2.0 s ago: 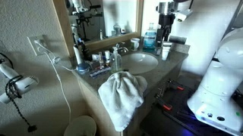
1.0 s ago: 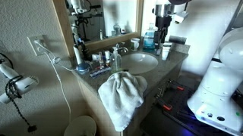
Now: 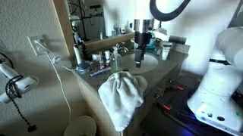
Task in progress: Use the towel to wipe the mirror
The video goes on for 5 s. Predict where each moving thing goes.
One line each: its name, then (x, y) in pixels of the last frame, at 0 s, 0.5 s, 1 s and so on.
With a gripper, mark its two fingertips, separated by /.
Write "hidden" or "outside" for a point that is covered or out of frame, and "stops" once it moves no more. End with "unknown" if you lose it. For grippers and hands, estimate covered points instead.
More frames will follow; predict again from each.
white towel: (122, 97) (122, 97) (122, 97) (121, 97) (116, 95) (104, 87) (101, 67) (94, 47) (91, 17) (94, 3) (95, 0)
gripper: (141, 60)/(138, 67) (131, 71)/(129, 80) (123, 82)/(121, 93) (121, 87)/(121, 93) (117, 92)/(117, 93) (103, 82)/(102, 82) (103, 64)/(103, 64) (95, 42)/(95, 42) (90, 8)/(90, 7) outside outside

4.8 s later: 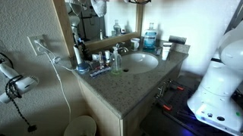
white towel: (95, 0) (95, 0) (96, 1) (90, 2) (79, 5) (75, 7) (86, 10) (83, 12) (80, 13) (87, 11) (89, 16)
gripper: outside outside outside outside outside outside (91, 2)/(90, 2) (86, 15)/(86, 15) (83, 4)/(82, 4) outside (94, 13)/(93, 13)

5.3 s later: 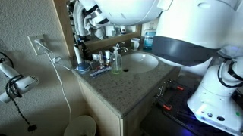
white towel: (88, 20) (87, 15) (88, 11) (92, 16) (88, 19) (87, 15) (95, 9) (111, 6) (128, 10) (142, 18) (147, 29)
gripper: (90, 15)/(90, 15) (86, 8)/(86, 8) (91, 1)/(91, 1) (98, 11)/(98, 11) (90, 15)/(90, 15) (90, 8)/(89, 7) outside outside (129, 2)/(129, 2) (139, 14)/(139, 14) (145, 24)/(144, 24)

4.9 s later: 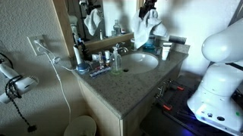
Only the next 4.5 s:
white towel: (147, 28) (148, 34) (147, 45) (147, 57) (141, 68) (131, 78) (127, 83) (126, 87) stops
gripper: (144, 23)/(144, 23) (145, 29)/(145, 30) (142, 40)/(142, 40) (143, 51)/(143, 51) (138, 62)/(138, 62) (127, 74)/(127, 74) (122, 80)/(123, 83) (118, 74)/(121, 82) (114, 64)/(115, 72) (113, 42)/(113, 47)

